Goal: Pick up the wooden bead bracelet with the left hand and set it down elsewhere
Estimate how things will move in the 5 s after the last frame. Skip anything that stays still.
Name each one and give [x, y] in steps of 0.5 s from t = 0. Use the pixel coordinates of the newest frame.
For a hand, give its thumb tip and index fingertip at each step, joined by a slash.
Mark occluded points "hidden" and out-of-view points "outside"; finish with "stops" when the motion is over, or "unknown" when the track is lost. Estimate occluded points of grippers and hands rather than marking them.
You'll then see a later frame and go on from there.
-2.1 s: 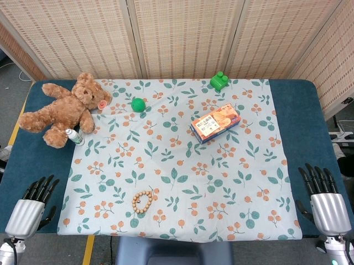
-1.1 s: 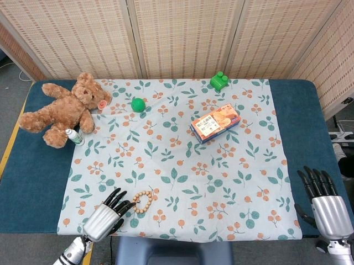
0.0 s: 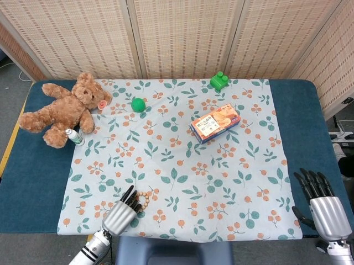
wooden bead bracelet: [139, 202] [137, 201] [129, 196] [111, 176] [105, 164] [100, 140] [92, 130] [91, 137] [93, 140] [95, 143] [99, 146]
left robot hand: [133, 215]/[142, 206] [131, 213]/[138, 204] [131, 202]/[137, 191] [114, 179]/[117, 170] [104, 160]/[108, 160] [96, 132]/[107, 142] [84, 123]/[102, 132] [82, 128]/[99, 139] [90, 135]/[100, 147] [93, 138]/[102, 150] [94, 140]/[106, 154]

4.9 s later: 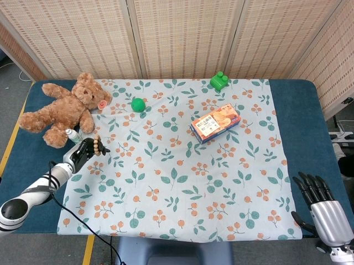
wooden bead bracelet: [97, 145] [108, 148] [111, 150] [111, 150] [110, 150] [111, 152] [114, 158] [117, 162] [122, 173] [127, 176] [127, 176]
left robot hand: [91, 139]/[105, 153] [103, 144]/[113, 156] [101, 140]/[117, 157] [107, 145]/[117, 159] [109, 146]/[115, 159] [109, 148]/[116, 162] [112, 154]/[123, 168] [113, 164]/[127, 172] [117, 184]/[129, 180] [122, 191]/[131, 171] [103, 191]/[113, 167]

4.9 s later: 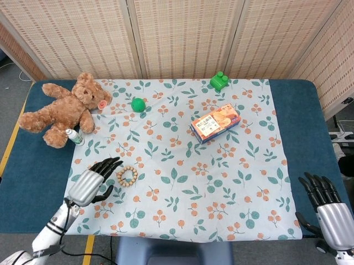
left robot hand: [112, 186]/[123, 162] [67, 213]/[72, 189] [62, 211]/[67, 186] [58, 209]/[63, 183] stops
right robot hand: [296, 213]/[299, 178] [292, 211]/[293, 177] [287, 191]/[288, 157] [284, 165]/[285, 131] [286, 146]/[287, 113] [292, 154]/[293, 121] [299, 179]/[303, 145] [305, 201]/[311, 166] [305, 205]/[309, 170] [302, 206]/[306, 171] [300, 206]/[303, 171]

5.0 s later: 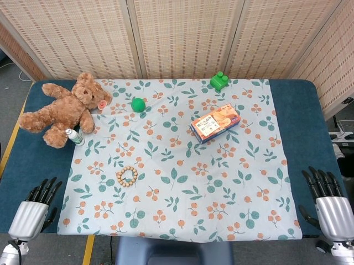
left robot hand: [56, 208]/[62, 182] [56, 209]/[62, 182] [56, 209]/[62, 183] [55, 208]/[60, 182] [54, 208]/[59, 182] [52, 208]/[56, 182] [47, 211]/[52, 184] stops

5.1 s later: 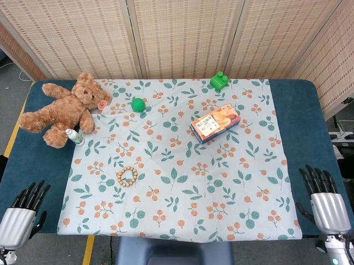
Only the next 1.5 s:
left robot hand: [45, 211]/[50, 185] [48, 210]/[53, 184] [51, 216]/[57, 189] [43, 207]/[46, 181]

